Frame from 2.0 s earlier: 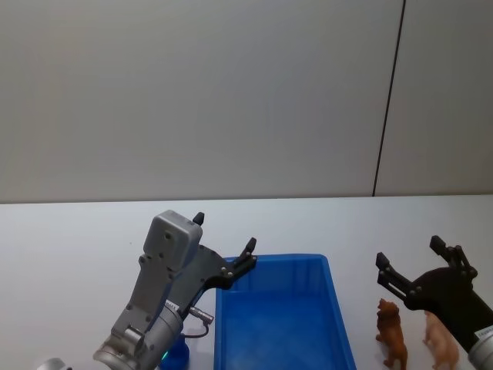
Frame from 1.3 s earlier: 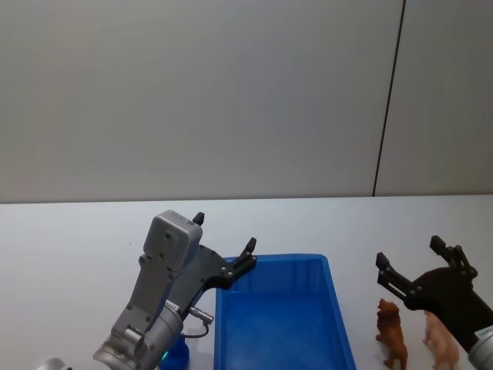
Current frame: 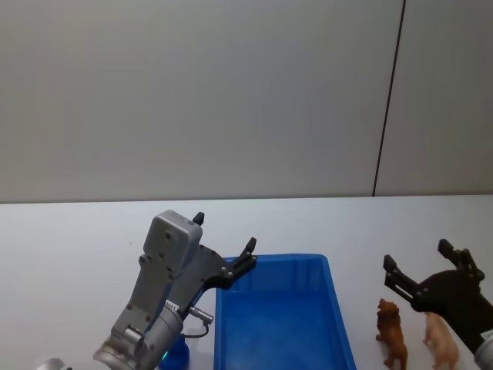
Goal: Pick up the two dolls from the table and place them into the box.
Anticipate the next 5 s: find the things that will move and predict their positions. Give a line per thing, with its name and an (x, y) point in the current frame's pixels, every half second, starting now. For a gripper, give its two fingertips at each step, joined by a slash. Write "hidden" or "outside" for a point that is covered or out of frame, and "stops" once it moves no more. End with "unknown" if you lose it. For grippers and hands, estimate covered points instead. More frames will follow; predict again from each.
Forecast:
pink toy pig: (441, 340) (441, 340) (441, 340) (441, 340) (441, 339) (442, 328) (431, 303) (399, 275) (334, 269) (282, 365) (273, 368)
robot's right gripper: (388, 262)/(440, 247) (410, 279)/(462, 266) (423, 310)/(475, 298) (425, 335)/(477, 324) (424, 348)/(462, 341) (432, 343)/(451, 339) (427, 311)/(446, 306) (386, 286)/(404, 279) (321, 284)/(337, 274) (283, 295)/(314, 275) (295, 297)/(337, 272)

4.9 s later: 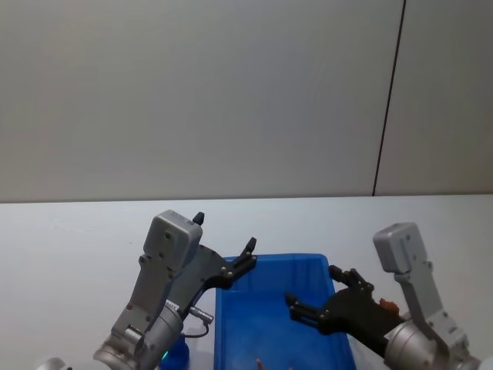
brown toy lion: (391, 333) (391, 333) (391, 333) (391, 333) (391, 333) (390, 326) (381, 301) (348, 271) (290, 314) (255, 310) (255, 310)
robot's right gripper: (289, 298)/(331, 273) (329, 296)/(375, 275) (370, 316)/(418, 300) (373, 339)/(421, 324) (374, 351)/(409, 339) (386, 348)/(400, 344) (383, 320)/(397, 315) (345, 290)/(359, 283) (295, 285)/(316, 273) (290, 283)/(330, 262) (330, 276)/(377, 259)

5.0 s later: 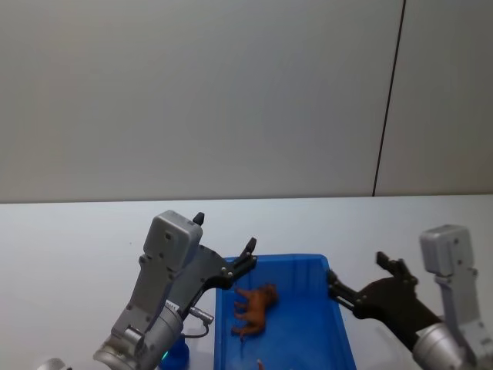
blue toy figure: (173, 353) (173, 353) (173, 353) (173, 353) (173, 353) (173, 353) (173, 353) (173, 352) (171, 342) (173, 311) (204, 286)
robot's left gripper: (200, 215)/(250, 239) (200, 215)/(250, 239) (187, 219)/(237, 242) (150, 248)/(200, 267) (138, 291)/(187, 309) (142, 315)/(189, 334) (151, 322)/(194, 341) (166, 330)/(189, 340) (171, 326)/(182, 331) (173, 296)/(181, 300) (210, 268)/(215, 272)
robot's right gripper: (330, 276)/(377, 259) (365, 273)/(416, 259) (377, 272)/(429, 260) (380, 272)/(433, 260) stops

